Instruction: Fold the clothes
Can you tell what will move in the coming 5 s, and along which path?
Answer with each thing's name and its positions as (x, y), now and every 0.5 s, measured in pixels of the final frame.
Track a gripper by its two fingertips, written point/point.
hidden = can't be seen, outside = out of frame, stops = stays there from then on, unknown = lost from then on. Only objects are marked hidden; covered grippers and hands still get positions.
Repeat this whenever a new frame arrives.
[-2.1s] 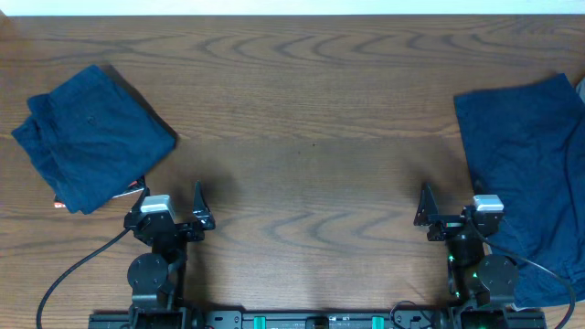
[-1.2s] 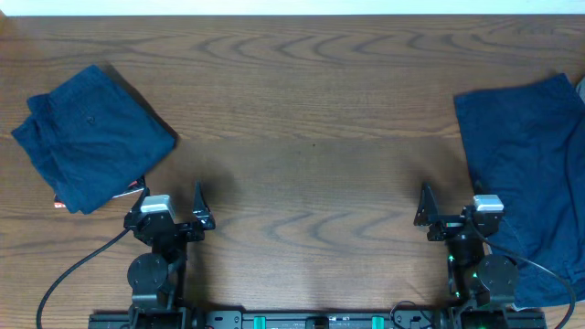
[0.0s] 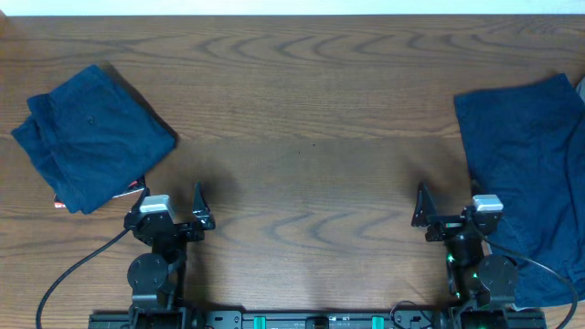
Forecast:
navy blue shorts: (534, 187) (534, 187) (534, 187) (534, 187) (532, 182) (529, 169) (523, 167) (517, 168) (514, 168) (514, 168) (512, 157)
gray shorts: (541, 187) (541, 187) (541, 187) (541, 187) (538, 183) (532, 174) (526, 171) (521, 169) (517, 168) (517, 168) (507, 165)
robot's left gripper: (150, 189)/(198, 183) (164, 194)/(209, 187) (165, 188)/(210, 178) stops
robot's right gripper: (421, 184)/(469, 182) (433, 179)/(483, 182) (433, 156)/(482, 160) (457, 160)/(491, 165) (480, 164)/(480, 164) (508, 119)/(508, 119) (487, 129)/(489, 129) (452, 170)/(479, 175) (439, 209)/(464, 215) (451, 210)/(451, 210) (459, 174)/(459, 174)

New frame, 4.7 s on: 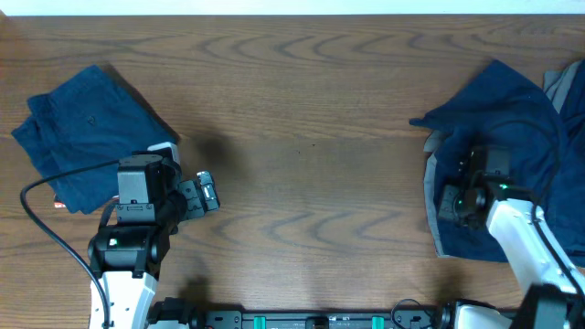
navy blue shorts: (514, 168) (510, 150) (469, 164) (429, 178) (414, 180) (408, 180) (402, 178) (375, 169) (348, 161) (326, 154) (329, 155)
gray shorts: (517, 168) (501, 163) (463, 170) (425, 177) (418, 178) (418, 178) (413, 176) (391, 165) (369, 155) (352, 146) (355, 148)
robot's left gripper: (168, 190)/(212, 180) (168, 190)/(212, 180) (168, 190)/(212, 180) (169, 191)/(212, 178) (178, 203)/(214, 178) (240, 200)/(277, 187) (303, 201)/(304, 201) (239, 140)/(240, 140) (231, 143)/(232, 143) (231, 146)/(232, 146) (230, 149)/(231, 148)
robot's right gripper: (454, 209)/(454, 209) (451, 156)/(451, 156) (376, 157)/(376, 157) (306, 170)/(306, 170) (333, 152)/(360, 141) (406, 158)/(440, 161) (430, 173)/(466, 181) (457, 193)/(486, 207) (411, 219)/(434, 232) (403, 199)/(424, 211) (398, 205)/(398, 205)

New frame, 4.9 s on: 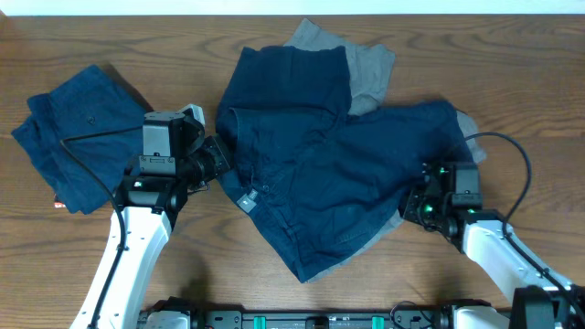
navy blue shorts: (326, 154) (349, 168) (340, 173) (326, 176) (312, 179) (310, 181) (310, 182) stops
gray shorts: (352, 146) (375, 157) (409, 166) (444, 175) (477, 183) (477, 179) (486, 180) (499, 183) (499, 183) (501, 184) (512, 198)
robot's left gripper: (230, 149)/(231, 148) (224, 158)/(225, 158) (182, 154)/(184, 154) (173, 159)/(187, 152) (204, 181)/(218, 174) (247, 211)/(262, 207) (243, 225)/(259, 217) stops
robot's right gripper: (398, 203)/(401, 203) (453, 207)/(453, 207) outside outside (471, 202)/(482, 212) (452, 208)/(462, 216) (462, 210)/(472, 219) (553, 239)/(560, 257) (479, 138)/(493, 147) (426, 125)/(441, 131) (518, 162)/(534, 177)

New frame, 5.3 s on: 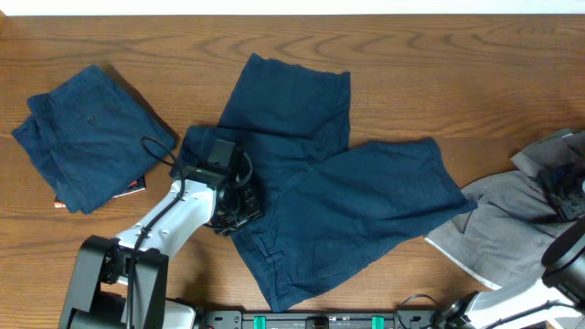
navy blue shorts: (313, 185) (312, 184) (309, 183) (300, 185) (300, 185) (310, 175) (330, 156) (342, 145) (349, 137) stops
robot's left gripper: (243, 224)/(261, 215) (242, 225)/(263, 214) (245, 229)/(246, 229) (227, 233)/(228, 233) (227, 233)/(228, 232) (227, 233)/(228, 232) (233, 203)/(234, 203) (241, 179)/(243, 178) (239, 222)/(262, 212) (260, 237)/(281, 226) (263, 222)/(265, 221)
robot's right gripper: (555, 183)/(568, 204) (549, 140)/(570, 163) (492, 161)/(515, 176) (424, 170)/(445, 178) (363, 119)/(388, 117) (320, 119)/(337, 119) (367, 94)/(368, 94) (424, 103)/(442, 113) (452, 153)/(493, 176) (429, 183)/(467, 209) (428, 193)/(464, 223)

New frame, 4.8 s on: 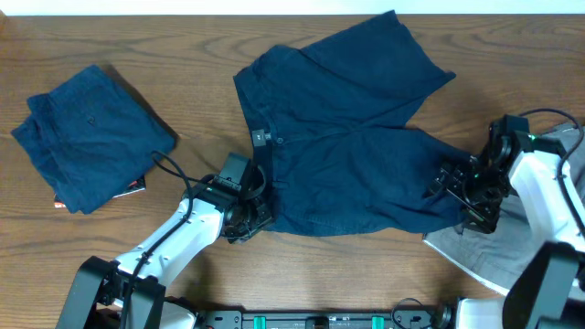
navy blue shorts: (349, 137) (338, 143) (328, 151) (324, 154) (324, 154) (322, 155) (311, 155) (319, 150) (314, 145) (302, 144) (301, 144)
robot's left gripper: (260, 227)/(271, 220) (247, 228)/(248, 227) (220, 220)/(221, 219) (219, 224)/(220, 223) (219, 224)/(220, 223) (219, 228)/(220, 227) (225, 239)/(226, 239) (219, 221)/(220, 221) (204, 190)/(205, 189) (200, 180)/(206, 174) (183, 198)/(204, 174)
robot's right gripper: (426, 195)/(462, 224) (424, 205)/(459, 236) (407, 232)/(438, 264) (402, 240)/(432, 274) (397, 251)/(422, 287) (402, 255)/(402, 255) (439, 210)/(439, 210) (460, 134)/(460, 134) (402, 76)/(402, 76) (360, 52)/(366, 52) (350, 82)/(385, 86)

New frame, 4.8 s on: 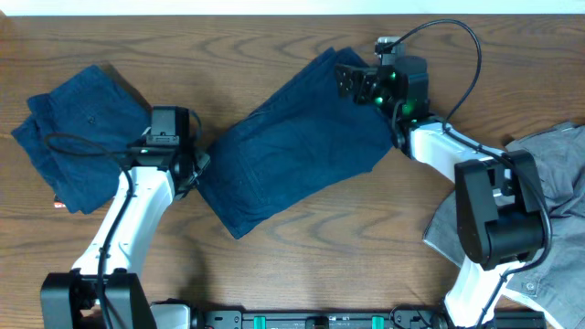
navy blue shorts: (298, 143) (306, 145) (314, 147) (311, 154) (307, 162) (302, 164) (311, 167) (322, 169) (332, 170) stops
robot's left gripper: (184, 178)/(197, 162) (192, 208)/(220, 176) (209, 206)/(236, 181) (233, 194)/(234, 193) (223, 186)/(224, 186) (236, 160)/(237, 160) (239, 159)/(240, 159) (278, 148)/(279, 147) (345, 146)/(352, 146) (284, 107)/(305, 102) (278, 115)/(298, 112)
robot's right gripper: (339, 69)/(373, 68) (365, 118)/(399, 122) (386, 146)/(424, 152) (384, 122)/(424, 125) (332, 161)/(336, 160) (257, 209)/(262, 206) (338, 165)/(353, 162) (370, 180)/(385, 178) (360, 186)/(376, 184) (388, 143)/(409, 144) (331, 196)/(349, 192)

